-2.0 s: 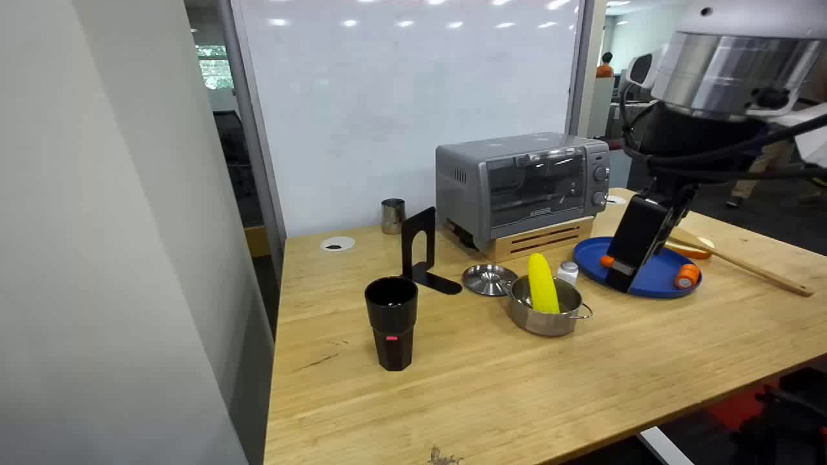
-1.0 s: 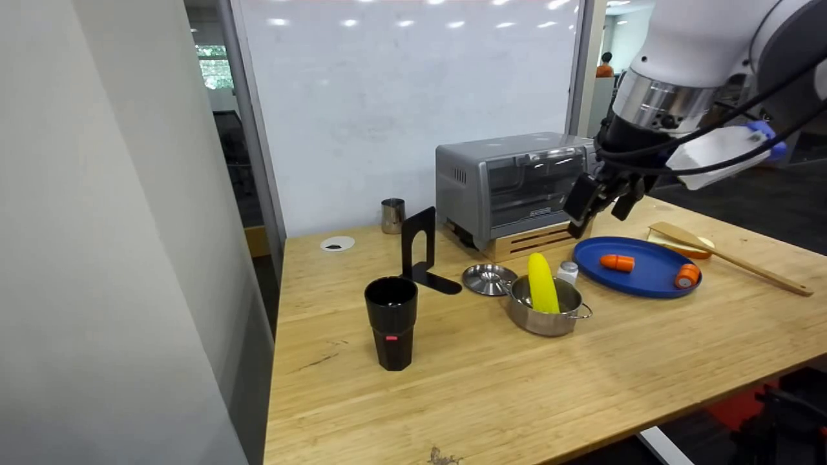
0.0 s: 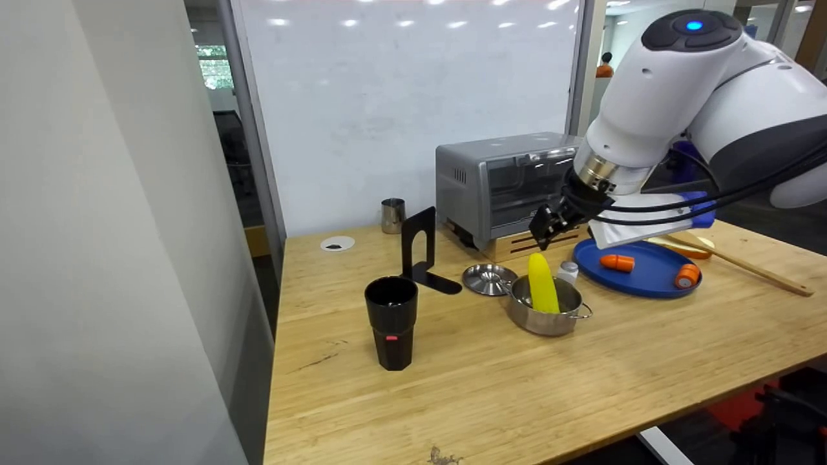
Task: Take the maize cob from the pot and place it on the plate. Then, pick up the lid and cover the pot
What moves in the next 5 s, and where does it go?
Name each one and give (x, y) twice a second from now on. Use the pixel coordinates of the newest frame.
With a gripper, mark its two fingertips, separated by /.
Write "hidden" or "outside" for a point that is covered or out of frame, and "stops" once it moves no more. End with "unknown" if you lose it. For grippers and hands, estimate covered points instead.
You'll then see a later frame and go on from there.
yellow maize cob: (543, 288) (543, 288) (543, 288) (543, 288) (543, 288) (543, 288) (544, 287) (545, 285) (580, 256) (625, 225) (677, 212)
gripper: (587, 234)/(541, 246) (562, 244)/(521, 256) (544, 251)/(506, 264) (543, 255)/(504, 268) (547, 259)/(506, 270) (552, 262)/(513, 273) (543, 268)/(523, 274) (537, 259)/(519, 266) (551, 223)/(532, 229) (616, 199)/(597, 200) (671, 194)/(652, 191)

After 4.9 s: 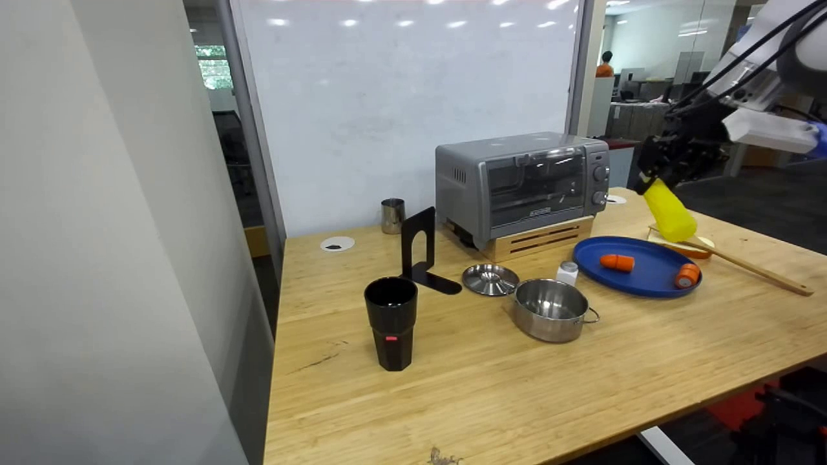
yellow maize cob: (668, 212) (701, 214) (696, 219) (687, 220) (678, 232) (671, 243) (664, 255) (656, 265) stops
gripper: (658, 193)/(639, 191) (700, 201)/(679, 196) (705, 212)/(683, 206) (697, 214)/(675, 208) (692, 228)/(670, 222) (677, 236)/(655, 231) (668, 245)/(647, 241) (673, 257)/(647, 253) (663, 228)/(619, 225) (599, 177)/(557, 177) (546, 195)/(512, 204)

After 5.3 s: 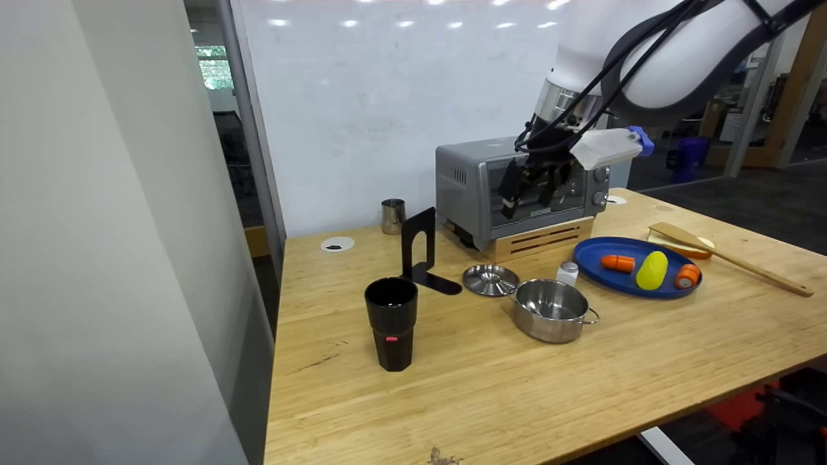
gripper: (540, 203)/(508, 215) (539, 202)/(507, 214) (546, 211)/(516, 225) (547, 226)/(519, 242) (532, 238)/(506, 256) (520, 250)/(496, 268) (512, 254)/(488, 273) (508, 258)/(485, 277) (507, 260)/(483, 279) (499, 265)/(487, 274) (495, 264)/(493, 265)

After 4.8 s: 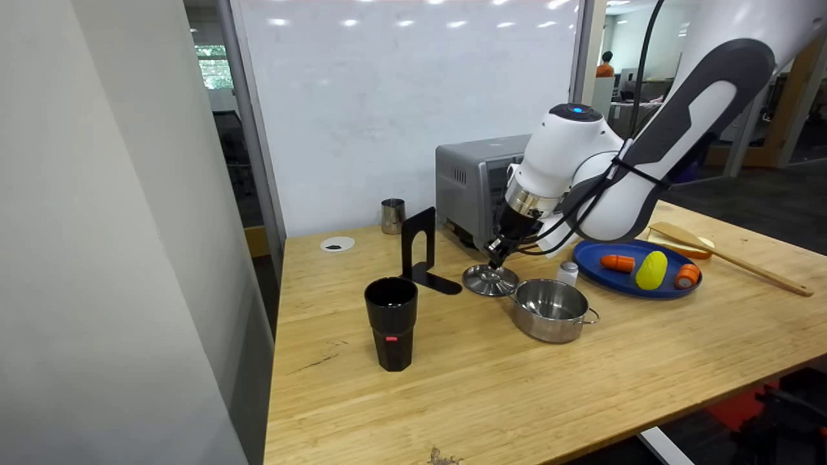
round steel lid: (490, 279) (490, 279) (490, 279) (490, 279) (492, 279) (485, 271) (492, 255) (509, 261) (528, 279) (538, 282) (547, 285)
gripper: (495, 264)/(492, 267) (497, 261)/(488, 269) (505, 257)/(484, 273) (500, 265)/(484, 278) (496, 274)/(493, 277) (489, 268)/(488, 269) (488, 248)/(488, 249) (512, 246)/(512, 247) (534, 277)/(533, 278) (540, 282)/(540, 283) (551, 281)/(550, 282)

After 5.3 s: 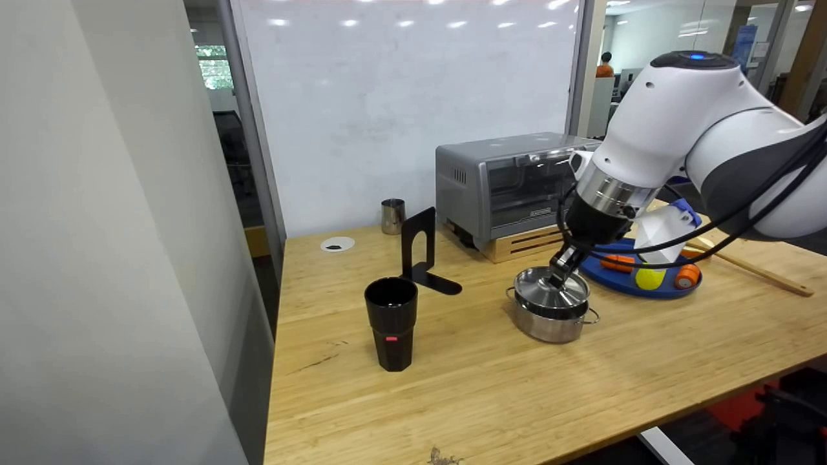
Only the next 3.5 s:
round steel lid: (552, 287) (552, 291) (553, 295) (552, 299) stops
gripper: (554, 282)/(554, 283) (559, 289)/(558, 290) (557, 293)/(557, 294) (556, 293)/(555, 294) (556, 296)/(552, 301) (561, 290)/(546, 309) (564, 286)/(540, 309) (623, 222)/(592, 233)

